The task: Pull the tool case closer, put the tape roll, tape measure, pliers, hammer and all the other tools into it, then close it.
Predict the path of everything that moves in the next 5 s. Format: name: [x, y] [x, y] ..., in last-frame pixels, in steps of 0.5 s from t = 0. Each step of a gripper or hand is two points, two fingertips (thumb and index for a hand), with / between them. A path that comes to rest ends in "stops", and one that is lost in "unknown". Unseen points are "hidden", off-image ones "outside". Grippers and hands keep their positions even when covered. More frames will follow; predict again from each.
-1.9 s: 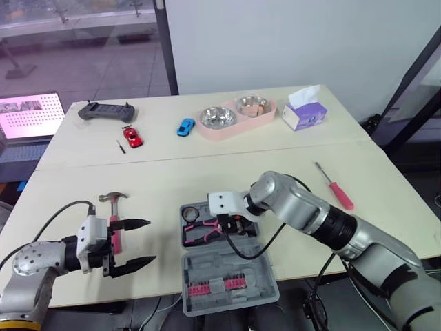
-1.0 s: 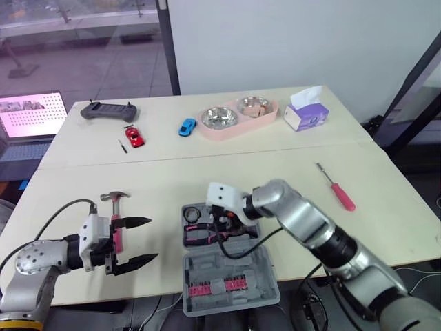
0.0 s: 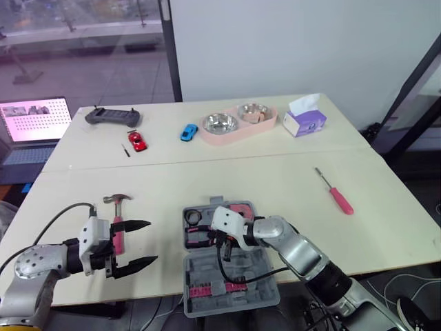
grey tool case: [229, 257] [232, 257] [231, 257] [232, 257] [232, 252] [230, 238] [229, 222] stops
pink and black pliers: [219, 235] [222, 235] [221, 234] [222, 234] [221, 230] [221, 218] [220, 205] stops
left gripper: [152, 223]/[158, 257] [155, 224]/[161, 258] [168, 241]/[170, 251] [181, 253]/[182, 255] [190, 247]/[191, 249] [192, 233]/[193, 235] [192, 217]/[193, 219] [195, 219]/[195, 221] [196, 219]/[196, 221] [196, 219]/[196, 221] [184, 217]/[184, 219]
right gripper: [207, 233]/[208, 237] [215, 231]/[215, 234] [267, 244]/[267, 246] [273, 247]/[273, 250] [262, 235]/[262, 238] [257, 222]/[257, 225] [254, 209]/[254, 212] [257, 211]/[257, 214] [258, 213]/[258, 216] [257, 213]/[257, 215] [267, 211]/[267, 214]

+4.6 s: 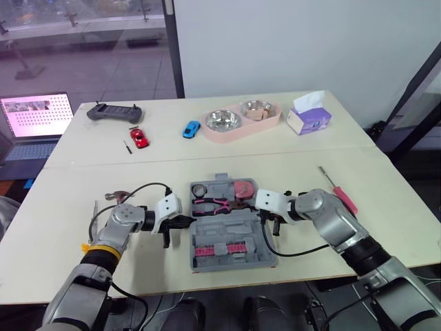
grey tool case: [232, 224] [232, 224] [232, 224] [232, 224] [232, 224] [234, 224] [243, 226] stops
pink and black pliers: [223, 206] [223, 206] [223, 206] [223, 206] [223, 206] [225, 206] [235, 208] stops
clear tester screwdriver: [94, 222] [94, 223] [94, 223] [94, 223] [94, 223] [96, 221] [109, 214] [108, 214] [107, 214] [108, 211] [106, 198]
pink-handled hammer: [120, 220] [120, 220] [120, 220] [120, 220] [120, 220] [122, 219] [134, 213] stops
left gripper: [196, 219]/[196, 221] [181, 217]/[181, 219] [119, 223]/[130, 229] [58, 230]/[80, 239] [38, 227]/[63, 239] [61, 223]/[90, 232] [63, 223]/[94, 221] [83, 209]/[112, 204] [97, 211]/[123, 210] [98, 210]/[118, 210] [101, 198]/[113, 199]
right gripper: [257, 212]/[257, 215] [269, 211]/[269, 214] [335, 216]/[323, 224] [401, 222]/[377, 233] [418, 219]/[389, 231] [309, 179]/[292, 202] [270, 197]/[265, 230] [264, 201]/[261, 237] [266, 202]/[263, 238] [268, 201]/[264, 235] [272, 199]/[266, 231]

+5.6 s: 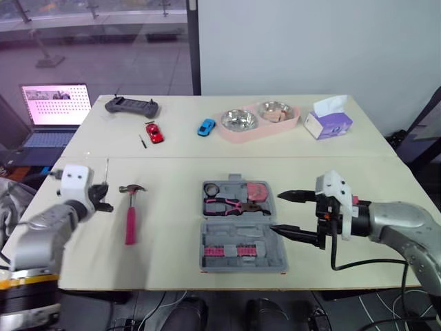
clear tester screwdriver: [105, 181] hidden hidden [226, 220] [229, 224] [229, 222] [230, 221] [231, 219] [227, 218] [229, 221] [231, 220]
left gripper: [104, 184]/[107, 185] [157, 195]/[159, 196] [210, 223]/[212, 225] [216, 222]/[218, 224] [220, 224]/[222, 226] [221, 222]/[223, 224] [224, 221]/[225, 223] [225, 219]/[226, 221] [220, 221]/[221, 223] [222, 223]/[223, 225] [224, 221]/[225, 223]
right gripper: [276, 196]/[269, 227] [285, 198]/[273, 227] [288, 201]/[274, 230] [280, 207]/[268, 237] [277, 212]/[265, 244] [278, 213]/[266, 245] [278, 212]/[265, 244] [277, 212]/[264, 243] [275, 212]/[262, 243] [271, 212]/[259, 243] [268, 213]/[255, 244]
human hand: outside outside outside outside outside outside outside [24, 170]/[36, 160] [27, 181]/[32, 172] [20, 180]/[24, 171] [34, 180]/[40, 171]

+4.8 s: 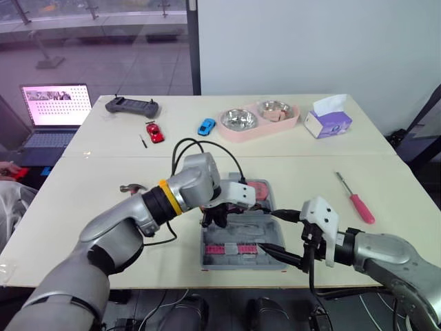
left gripper: [223, 225]/[225, 227] [224, 220]/[225, 222] [224, 222]/[225, 224] [222, 221]/[224, 223] [219, 219]/[220, 221] [217, 219]/[218, 221] [220, 220]/[222, 222] [224, 222]/[225, 224] [227, 225]/[228, 228] [229, 223]/[229, 231] [231, 218]/[228, 234]
right gripper: [269, 212]/[257, 243] [266, 213]/[254, 244] [267, 214]/[253, 244] [267, 215]/[253, 244] [265, 214]/[251, 243] [263, 213]/[249, 244] [262, 214]/[248, 244] [266, 214]/[252, 244] [268, 213]/[254, 242] stops
human hand: [15, 180]/[20, 170] [43, 179]/[50, 171] outside outside outside outside outside [26, 185]/[34, 177] outside outside outside

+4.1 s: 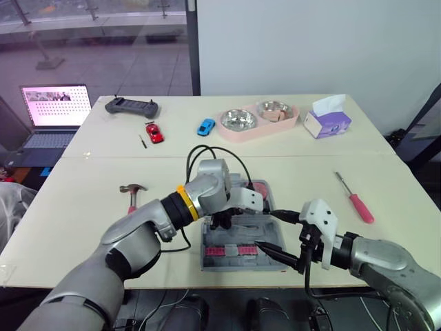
left gripper: [227, 226]/[229, 229] [229, 222]/[229, 232] [231, 217]/[228, 235] [233, 213]/[228, 238] [225, 200]/[224, 225] [220, 196]/[221, 217] [224, 222]/[224, 225] [226, 221]/[226, 224] [232, 223]/[232, 226] [239, 225]/[239, 228] [228, 225]/[228, 228]
right gripper: [269, 212]/[254, 241] [269, 212]/[254, 241] [269, 212]/[254, 241] [269, 212]/[254, 241] [271, 215]/[256, 243] [274, 217]/[258, 245] [279, 217]/[264, 245] [281, 218]/[265, 247] [281, 218]/[265, 247] [280, 217]/[265, 247] [279, 214]/[265, 244]
human hand: outside outside outside outside outside [31, 179]/[38, 171] [7, 182]/[12, 177] outside [43, 182]/[50, 174] outside outside

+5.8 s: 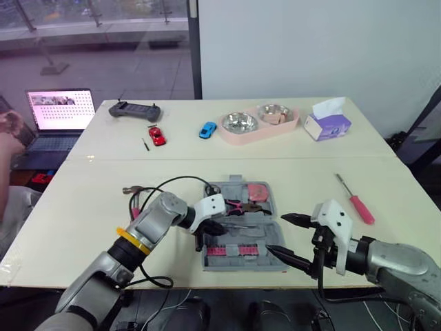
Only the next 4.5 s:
left gripper: [226, 230]/[225, 233] [223, 231]/[222, 234] [226, 226]/[225, 229] [224, 214]/[223, 217] [189, 211]/[193, 216] [111, 227]/[125, 236] [59, 237]/[82, 250] [105, 208]/[130, 210] [124, 198]/[146, 198] [127, 201]/[136, 201]
right gripper: [280, 217]/[265, 246] [280, 217]/[265, 246] [279, 217]/[265, 245] [281, 216]/[266, 245] [309, 221]/[291, 247] [372, 235]/[350, 254] [413, 240]/[386, 254] [321, 197]/[304, 222] [273, 189]/[266, 224] [277, 193]/[268, 226]
human hand: [10, 127]/[17, 118] [19, 143]/[18, 132] [20, 139]/[20, 128] [17, 136]/[16, 125] [15, 134]/[11, 124] [17, 135]/[13, 126] [19, 135]/[15, 128] outside [11, 146]/[6, 135] [18, 144]/[13, 132]

